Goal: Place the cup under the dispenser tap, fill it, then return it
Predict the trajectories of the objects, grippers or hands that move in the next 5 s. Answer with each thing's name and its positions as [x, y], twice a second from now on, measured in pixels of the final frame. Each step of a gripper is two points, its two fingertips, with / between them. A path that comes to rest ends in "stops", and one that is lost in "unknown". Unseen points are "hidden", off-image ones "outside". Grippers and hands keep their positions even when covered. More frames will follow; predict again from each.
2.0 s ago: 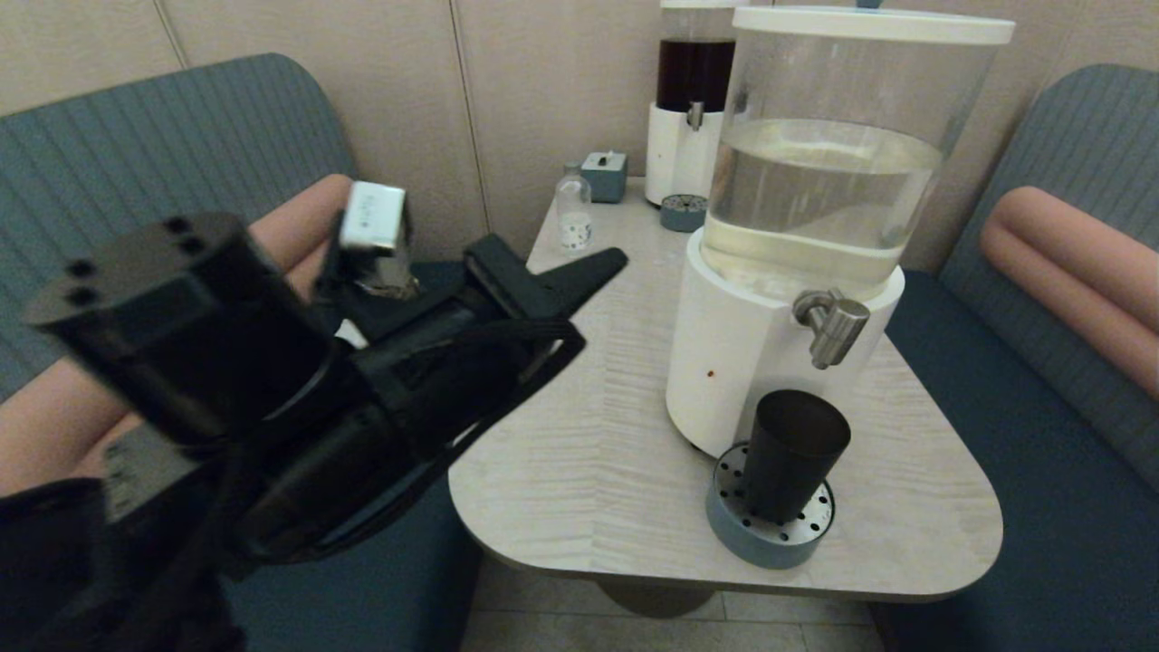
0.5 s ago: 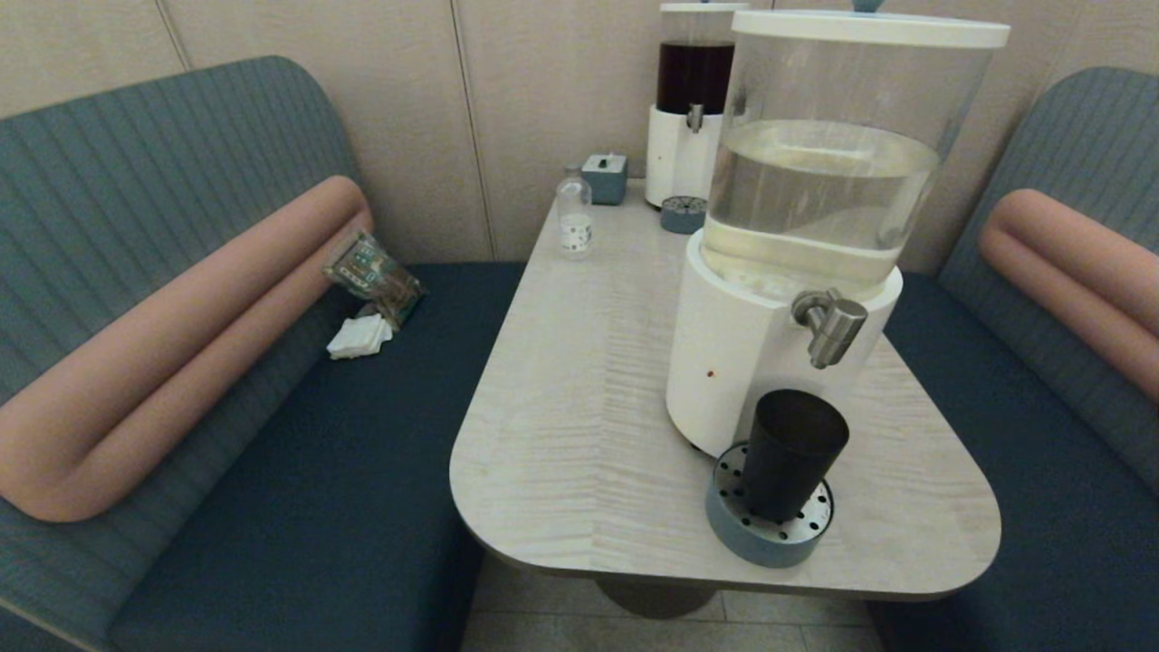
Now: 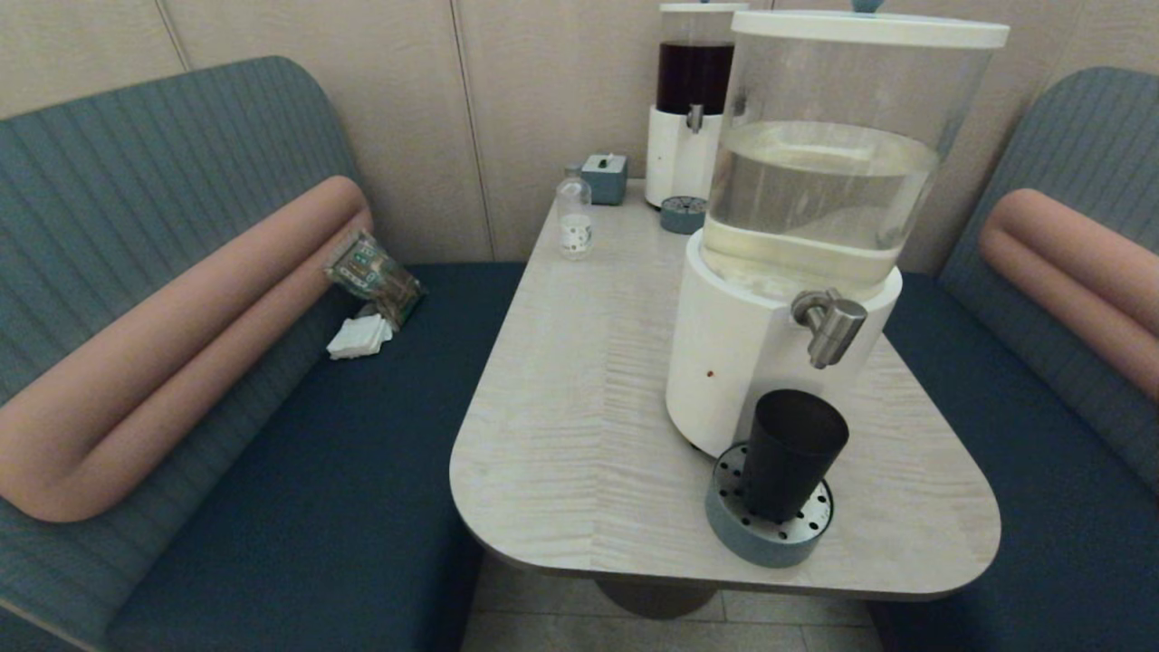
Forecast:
black robot gripper: outside outside outside [294, 456]/[304, 492] [448, 450]/[460, 527] [602, 444]/[616, 563] [648, 436]/[668, 548] [686, 428]/[711, 529] [724, 420]/[755, 511] [737, 407]/[768, 493] [762, 408]/[795, 493]

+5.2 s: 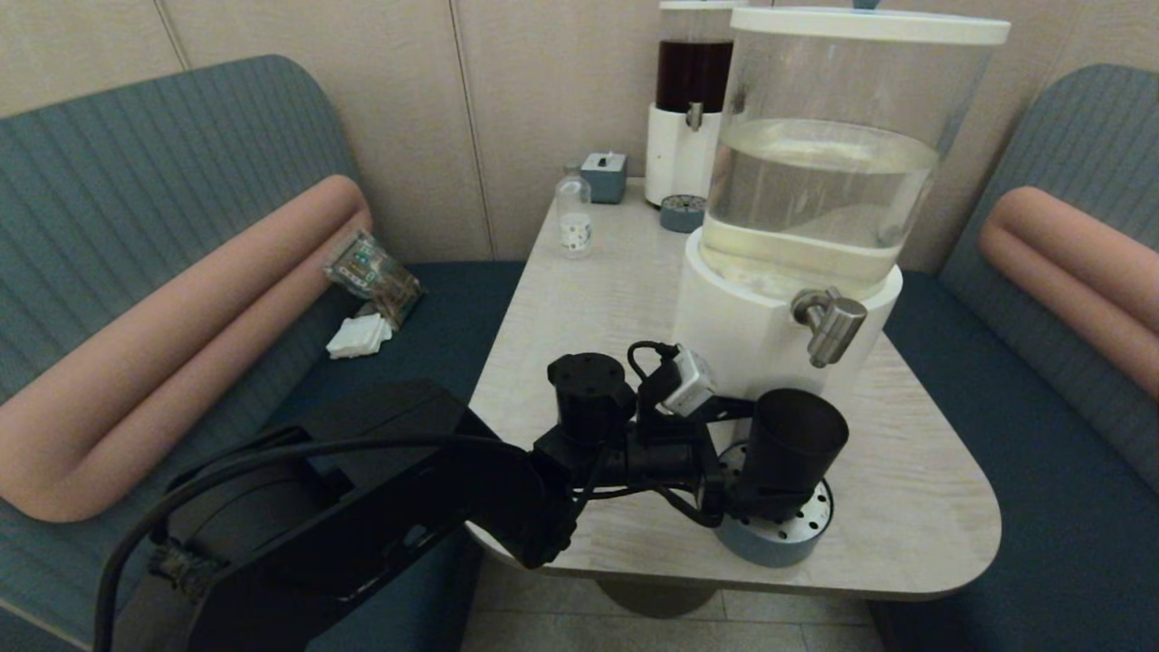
black plastic cup: [793, 455] [793, 455] [790, 451] [781, 466] [671, 420] [538, 334] [536, 344] [538, 366] stops
black robot gripper: [775, 409]/[809, 494] [790, 411]/[825, 496] [796, 427]/[818, 476] [785, 439]/[808, 492] [679, 393]/[694, 446] [539, 318]/[558, 346] [534, 331]/[554, 357] [533, 353]/[557, 381] [525, 353]/[566, 389] [506, 385]/[552, 426] outside

